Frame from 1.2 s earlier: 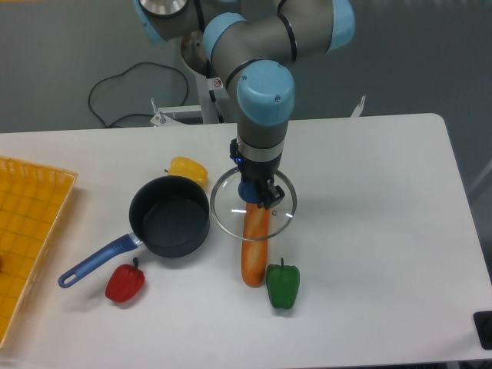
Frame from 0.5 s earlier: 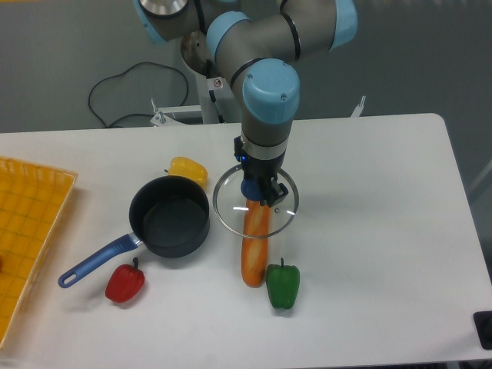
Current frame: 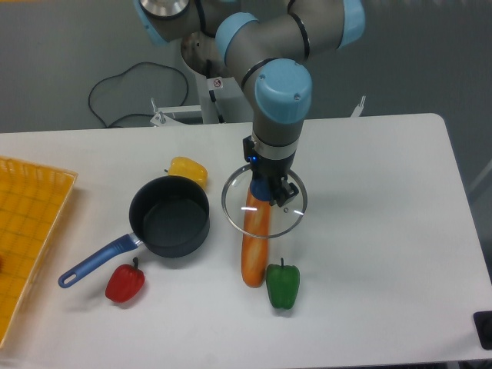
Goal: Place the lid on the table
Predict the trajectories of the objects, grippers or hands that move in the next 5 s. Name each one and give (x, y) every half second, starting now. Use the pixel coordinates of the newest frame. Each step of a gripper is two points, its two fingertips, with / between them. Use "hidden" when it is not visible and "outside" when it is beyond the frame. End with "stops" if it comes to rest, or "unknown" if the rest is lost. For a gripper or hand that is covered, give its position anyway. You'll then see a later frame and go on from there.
glass lid with blue knob: (264, 201) (278, 208) (288, 213) (299, 218) (315, 223) (321, 227) (324, 227) (320, 228) stops
gripper: (271, 200)/(258, 182) (285, 209)/(272, 191) (300, 219)/(287, 201) (306, 219)/(293, 201) (323, 223)/(310, 206) (329, 229)/(316, 212) (332, 229)/(319, 212) (328, 231)/(315, 214) (327, 232)/(313, 213) (329, 234)/(312, 211) (334, 238)/(311, 208)

